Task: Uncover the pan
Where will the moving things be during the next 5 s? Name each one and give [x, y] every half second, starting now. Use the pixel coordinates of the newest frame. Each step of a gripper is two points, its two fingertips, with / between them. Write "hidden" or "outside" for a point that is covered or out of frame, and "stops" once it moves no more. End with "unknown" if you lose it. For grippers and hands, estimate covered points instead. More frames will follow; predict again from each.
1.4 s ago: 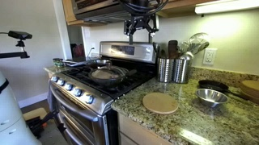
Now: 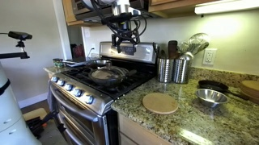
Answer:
steel pan lid with knob: [108, 72] [108, 72] [108, 72] [108, 72] [108, 72] [108, 72] [108, 72] [108, 72] [109, 70] [112, 65] [120, 61]
gripper: [135, 52]/[121, 53] [131, 53]/[117, 54] [127, 54]/[115, 54] [122, 59]/[110, 58] [117, 63]/[105, 61] [114, 65]/[103, 63] [111, 67]/[103, 65] [111, 67]/[105, 66] [112, 67]/[106, 66] [114, 62]/[108, 62] [119, 53]/[113, 54]

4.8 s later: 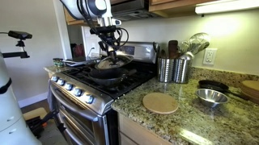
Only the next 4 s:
steel pan lid with knob: [114, 62] [128, 60] [142, 58] [153, 70] [163, 82] [169, 93] [163, 98] [160, 101] [159, 103]
gripper: [116, 56]/[110, 56] [127, 51]/[120, 51] [144, 51]/[136, 52] [160, 56]/[151, 56] [170, 73]/[160, 72] [169, 86]/[161, 83] [162, 91]/[156, 88] [160, 95]/[153, 92] [162, 94]/[152, 90]

